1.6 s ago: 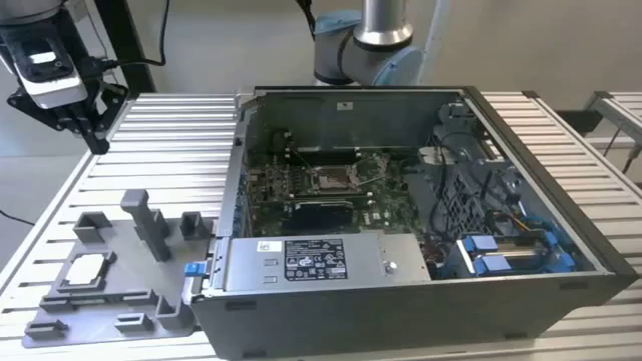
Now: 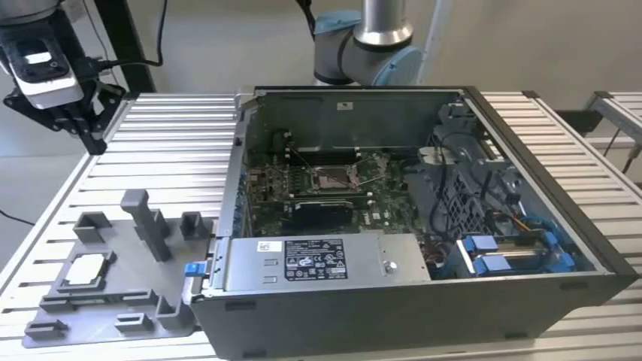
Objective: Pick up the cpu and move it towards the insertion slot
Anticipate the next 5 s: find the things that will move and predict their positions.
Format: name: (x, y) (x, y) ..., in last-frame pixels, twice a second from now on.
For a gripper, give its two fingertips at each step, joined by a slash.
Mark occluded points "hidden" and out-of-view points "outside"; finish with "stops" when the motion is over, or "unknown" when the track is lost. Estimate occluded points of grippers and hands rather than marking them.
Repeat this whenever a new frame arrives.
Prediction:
gripper: (107, 149)/(107, 149) (100, 153)/(100, 153) (93, 161)/(93, 161) (84, 168)/(84, 168) (74, 175)/(74, 175) (64, 183)/(64, 183) (57, 187)/(57, 187) (51, 190)/(51, 190) (44, 192)/(44, 192) stops

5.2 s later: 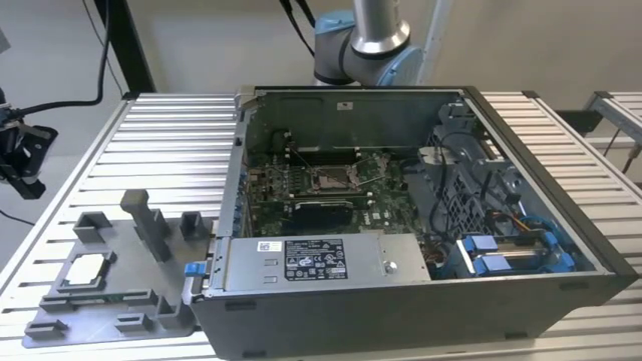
gripper: (43, 192)/(43, 192) (74, 183)/outside (74, 183)/outside (74, 184)/outside (74, 184)/outside (77, 188)/(2, 191) (80, 193)/(6, 196) (83, 197)/(11, 201) (84, 199)/(12, 202) (85, 200)/(13, 203) (88, 203)/(17, 207)

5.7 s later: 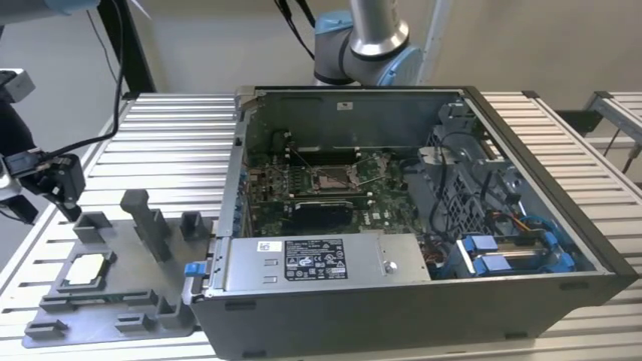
gripper: (92, 209)/(22, 213) (95, 214)/(26, 217) (97, 218)/(30, 222) (100, 222)/(34, 226) (103, 227)/(38, 231) (106, 232)/(41, 236) (108, 237)/(43, 241) (111, 240)/(47, 244) (112, 242)/(49, 247) (114, 246)/(51, 250) (116, 251)/(54, 255)

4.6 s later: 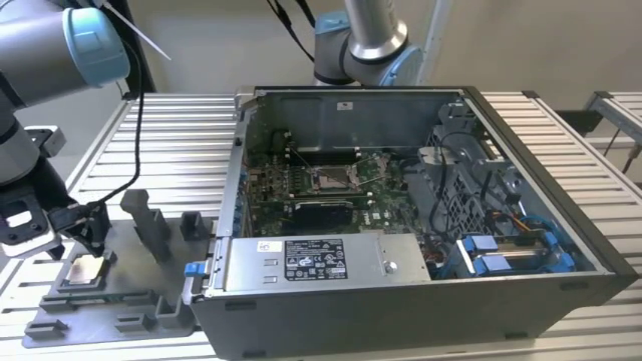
gripper: (115, 247)/(52, 251) (117, 252)/(55, 256) (117, 255)/(56, 260) (118, 259)/(57, 263) (118, 262)/(58, 265) (119, 263)/(59, 266) (120, 264)/(59, 267) (120, 264)/(59, 267) (94, 270)/(94, 270) stops

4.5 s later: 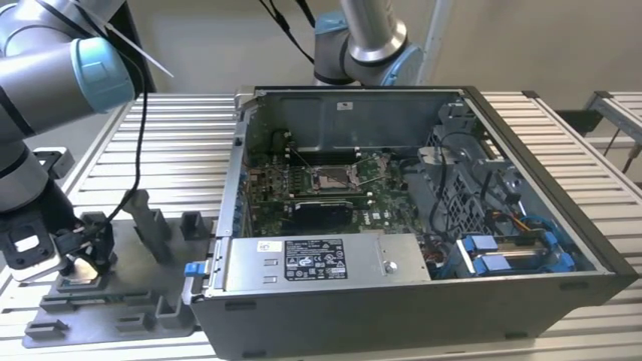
square silver CPU: (85, 269) (81, 264) (77, 261) (74, 258) (70, 255) (68, 253) (66, 251) (64, 249) (62, 247) (57, 241) (52, 236)
gripper: (94, 270)/(94, 270) (91, 266)/(91, 266) (86, 260)/(86, 260) (82, 256)/(82, 256) (80, 253)/(80, 253) (80, 253)/(80, 253) (80, 253)/(80, 253) (77, 250)/(77, 250) (73, 245)/(73, 245) (69, 240)/(69, 240) (65, 235)/(65, 235)

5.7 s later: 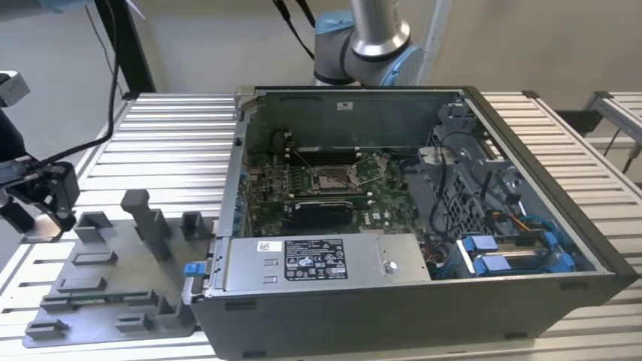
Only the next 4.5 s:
square silver CPU: (43, 226) (36, 217) (28, 209) (22, 201) (15, 194) (8, 187) hidden hidden hidden hidden
gripper: (57, 226)/(57, 226) (50, 217)/(50, 217) (43, 209)/(43, 209) (36, 201)/(36, 201) (29, 193)/(29, 193) (22, 185)/(22, 185) (15, 177)/(15, 177) (9, 169)/(9, 169) (2, 161)/(2, 161) outside

